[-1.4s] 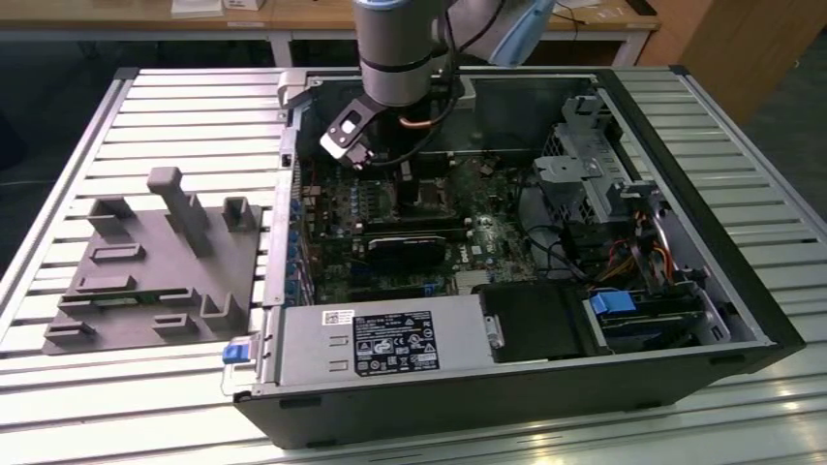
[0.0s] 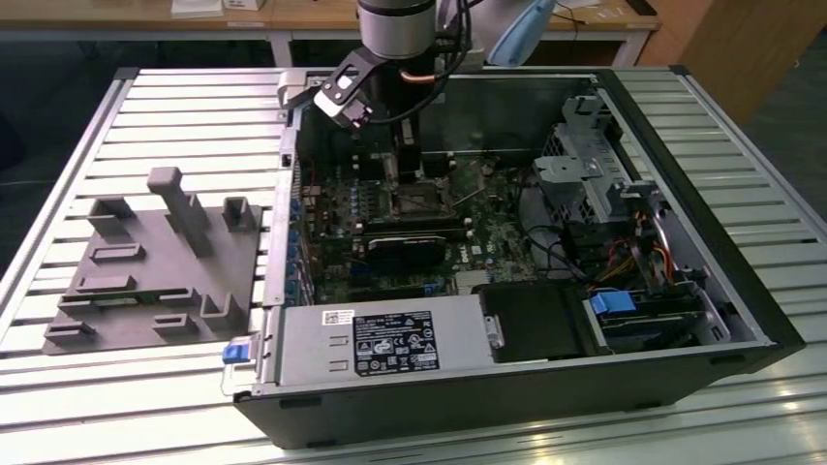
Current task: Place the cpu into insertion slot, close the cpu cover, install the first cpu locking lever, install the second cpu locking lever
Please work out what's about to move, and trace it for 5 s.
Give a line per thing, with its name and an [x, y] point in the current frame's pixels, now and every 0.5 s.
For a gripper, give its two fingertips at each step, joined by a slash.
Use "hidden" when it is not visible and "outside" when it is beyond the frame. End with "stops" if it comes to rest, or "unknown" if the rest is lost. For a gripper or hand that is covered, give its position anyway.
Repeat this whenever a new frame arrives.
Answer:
square CPU chip: [408, 174] [410, 176] [411, 177] [412, 179] [414, 181] [416, 184] [417, 187] [419, 189] stops
gripper: [407, 187]/[404, 164] [408, 187]/[404, 164] [412, 187]/[408, 165] [414, 188]/[410, 166] [414, 190]/[410, 168] [416, 194]/[412, 171] [418, 196]/[413, 173] [420, 196]/[416, 174] [422, 199]/[418, 176] stops

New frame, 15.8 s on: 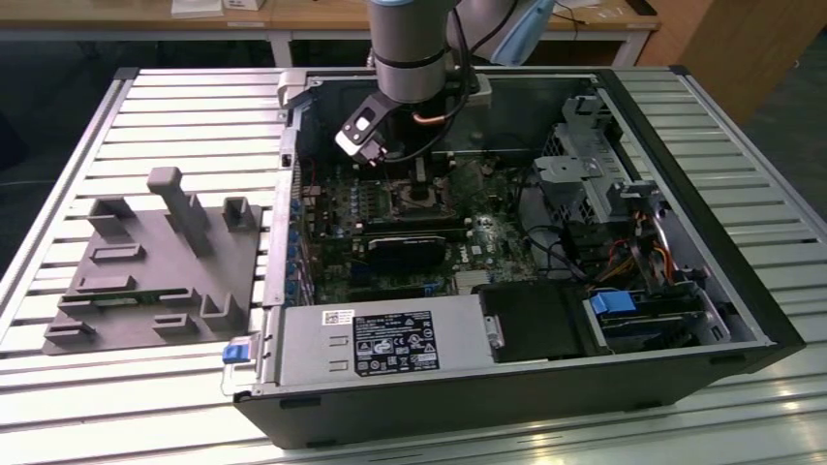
gripper: [420, 200]/[420, 200] [420, 200]/[420, 200] [420, 200]/[420, 200] [420, 198]/[420, 198] [421, 191]/[421, 191] [422, 182]/[422, 182] [423, 174]/[423, 174] stops

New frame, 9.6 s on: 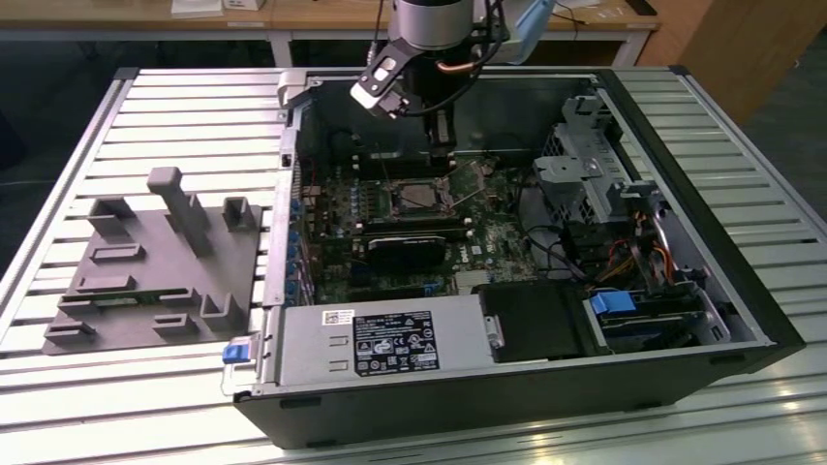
gripper: [437, 171]/[437, 171] [442, 171]/[442, 171] [448, 171]/[448, 171] [455, 170]/[455, 170] [456, 170]/[456, 170] [451, 171]/[451, 171] [448, 172]/[448, 171] [453, 171]/[453, 171] [464, 171]/[464, 171] [476, 170]/[476, 170] [485, 170]/[485, 170]

